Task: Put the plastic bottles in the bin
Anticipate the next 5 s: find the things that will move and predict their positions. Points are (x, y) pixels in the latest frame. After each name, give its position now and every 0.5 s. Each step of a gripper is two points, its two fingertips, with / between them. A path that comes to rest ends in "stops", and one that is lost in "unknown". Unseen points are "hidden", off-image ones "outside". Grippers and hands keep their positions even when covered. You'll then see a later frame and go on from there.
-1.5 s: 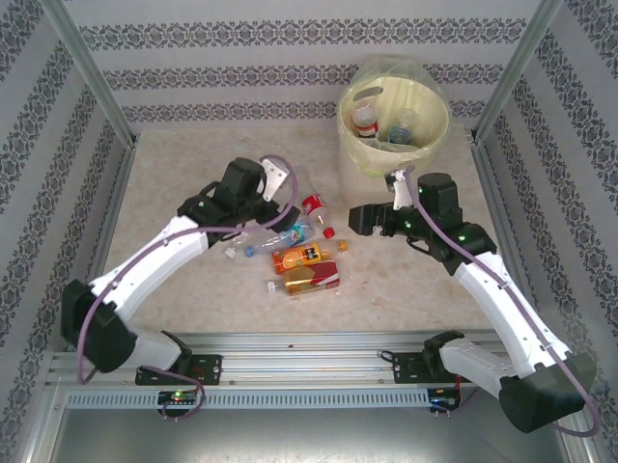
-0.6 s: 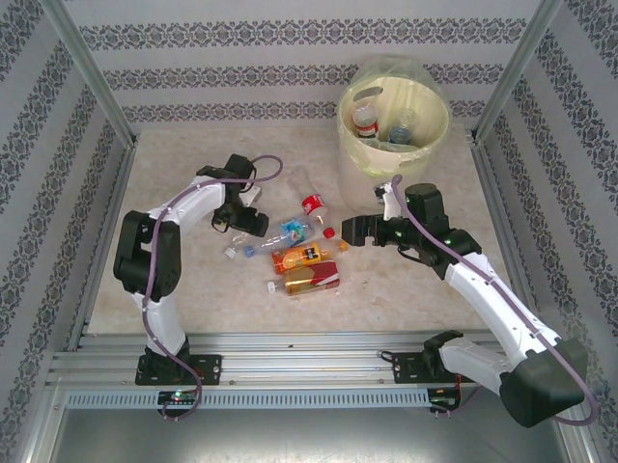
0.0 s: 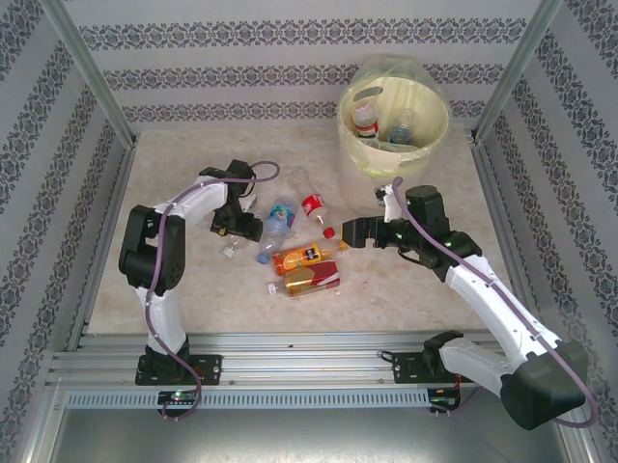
clear bottle with white cap: (246, 229) (260, 217) (274, 206) (288, 199) (298, 205) (302, 207) (315, 202) (357, 172) (404, 120) (411, 110) (404, 122)
robot's left gripper: (228, 234)/(252, 240) (231, 239)/(252, 243) (252, 210)/(269, 213) (288, 213)/(297, 214) (299, 221)/(306, 222) (300, 221)/(307, 223) (296, 208)/(304, 221) (286, 188)/(295, 211) (279, 182)/(289, 210) (276, 184)/(290, 210) (270, 186)/(287, 213)
robot's right gripper: (341, 229)/(366, 226) (341, 230)/(365, 228) (327, 214)/(345, 218) (305, 195)/(319, 197) (294, 192)/(305, 193) (296, 194)/(305, 194) (309, 192)/(319, 191) (344, 168)/(360, 163) (399, 105)/(422, 104) (406, 86)/(427, 86) (396, 109)/(414, 110)

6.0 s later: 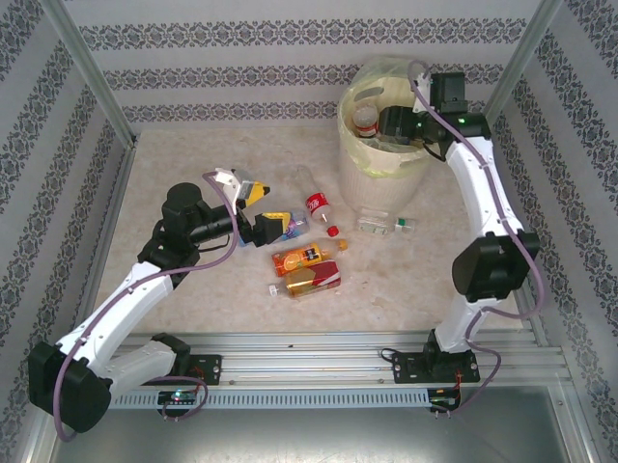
robot's left gripper: (270, 190)/(289, 215) (281, 169)/(299, 194) (298, 185)/(314, 211) (308, 201)/(325, 230) (307, 203)/(324, 232) stops
robot's right gripper: (386, 121)/(415, 125) (400, 135)/(435, 140) (409, 192)/(434, 213) (412, 218)/(419, 245) (408, 215)/(408, 241) (406, 210)/(403, 230) (404, 211)/(402, 225) (404, 210)/(404, 223) (399, 213)/(400, 228) stops

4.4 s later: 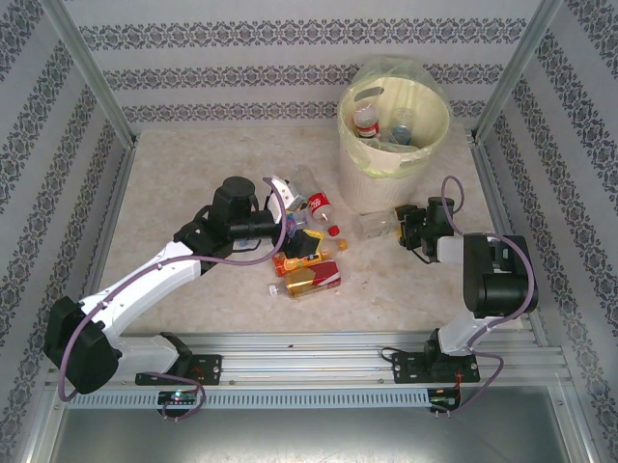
clear bottle with green cap: (380, 224) (380, 224) (380, 225) (402, 226) (427, 217) (436, 143) (417, 113) (387, 127) (377, 133) (373, 135) (369, 137)
robot's left gripper: (307, 206)/(324, 236) (307, 207)/(324, 236) (307, 207)/(324, 237) (306, 202)/(323, 233) (312, 202)/(325, 232) (306, 193)/(315, 226) (286, 177)/(298, 209) (284, 179)/(299, 209) (284, 181)/(300, 210) (283, 183)/(302, 212) (269, 185)/(294, 211)
robot's right gripper: (396, 213)/(398, 228) (395, 210)/(396, 226) (395, 211)/(396, 224) (421, 204)/(426, 216) (444, 190)/(455, 200) (442, 118)/(461, 123) (418, 66)/(438, 67) (382, 98)/(399, 98) (369, 103)/(395, 103) (366, 130)/(396, 127) (343, 197)/(369, 189)

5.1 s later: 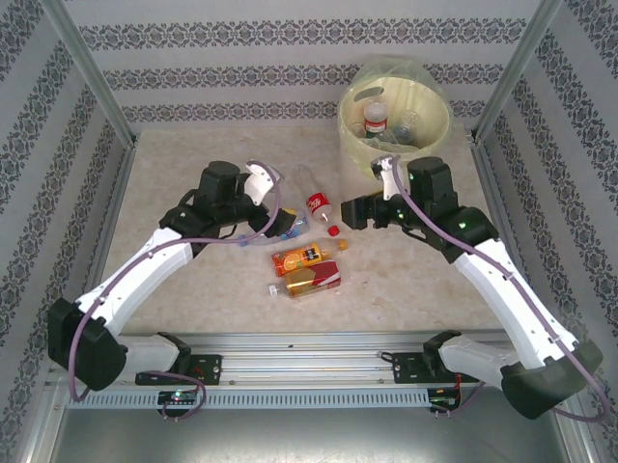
water bottle with blue label: (277, 230) (277, 230) (277, 230) (278, 228) (279, 226) (288, 206) (307, 199) (321, 201) (325, 200) (338, 187) (375, 157)
robot's left gripper: (268, 188)/(293, 213) (261, 208)/(283, 230) (257, 222)/(277, 241) (259, 226)/(275, 242) (263, 228)/(275, 239) (269, 212)/(283, 221) (297, 206)/(307, 213) (311, 212)/(319, 219) (311, 211)/(321, 221) (305, 196)/(318, 217) (298, 185)/(310, 211)
robot's right gripper: (341, 206)/(367, 197) (337, 226)/(361, 216) (337, 224)/(361, 214) (336, 224)/(361, 215) (340, 220)/(365, 214) (340, 211)/(362, 212) (329, 194)/(349, 200) (318, 184)/(336, 189) (320, 180)/(331, 184) (331, 167)/(344, 168) (373, 139)/(392, 138)

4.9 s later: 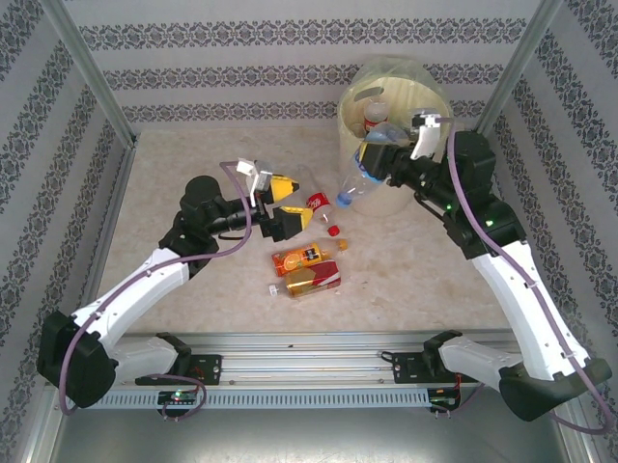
water bottle with blue label: (371, 162) (394, 137) (416, 112) (397, 116) (368, 117) (362, 117) stops
robot's left gripper: (299, 186)/(311, 212) (289, 179)/(300, 209) (287, 178)/(299, 210) (286, 180)/(299, 211) (286, 182)/(300, 212) (286, 184)/(302, 213) (279, 181)/(303, 200) (274, 194)/(303, 192) (286, 213)/(312, 200) (299, 214)/(323, 199) (305, 215)/(327, 199)
robot's right gripper: (364, 146)/(382, 145) (414, 95)/(439, 97) (422, 83)/(446, 88) (388, 101)/(408, 105) (358, 99)/(387, 103) (371, 107)/(404, 109) (355, 175)/(387, 171) (358, 211)/(389, 206) stops

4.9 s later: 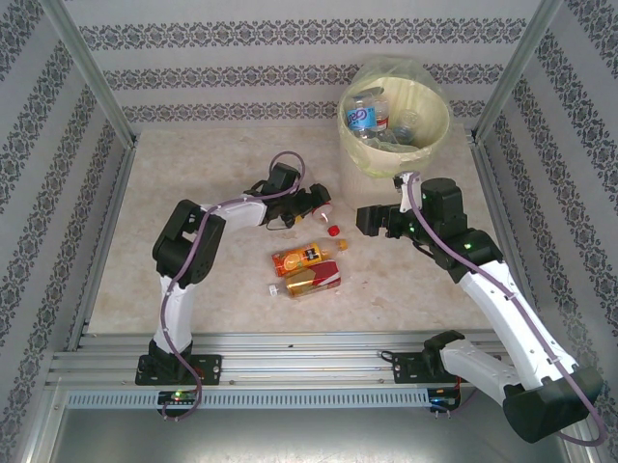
water bottle with blue label: (361, 118) (361, 118) (361, 118) (365, 130) (366, 133) (366, 133) hidden hidden hidden hidden hidden
cola bottle with red cap: (315, 199) (315, 198) (316, 198) (312, 181) (310, 174) (319, 192) (327, 191) (333, 184) (339, 177) (369, 149) (398, 120)
robot's left gripper: (304, 215)/(326, 200) (310, 214)/(328, 201) (313, 212)/(328, 202) (307, 197)/(320, 189) (303, 181)/(315, 181) (312, 203)/(322, 211) (316, 207)/(325, 217) (319, 210)/(329, 223) (307, 202)/(326, 224) (304, 195)/(324, 218) (304, 195)/(324, 219)
robot's right gripper: (360, 212)/(391, 208) (359, 212)/(390, 209) (360, 212)/(391, 210) (360, 214)/(390, 214) (346, 188)/(370, 193) (334, 159)/(355, 164) (327, 157)/(345, 161) (327, 156)/(341, 159) (342, 129)/(358, 131) (388, 72)/(406, 78) (432, 46)/(449, 57)

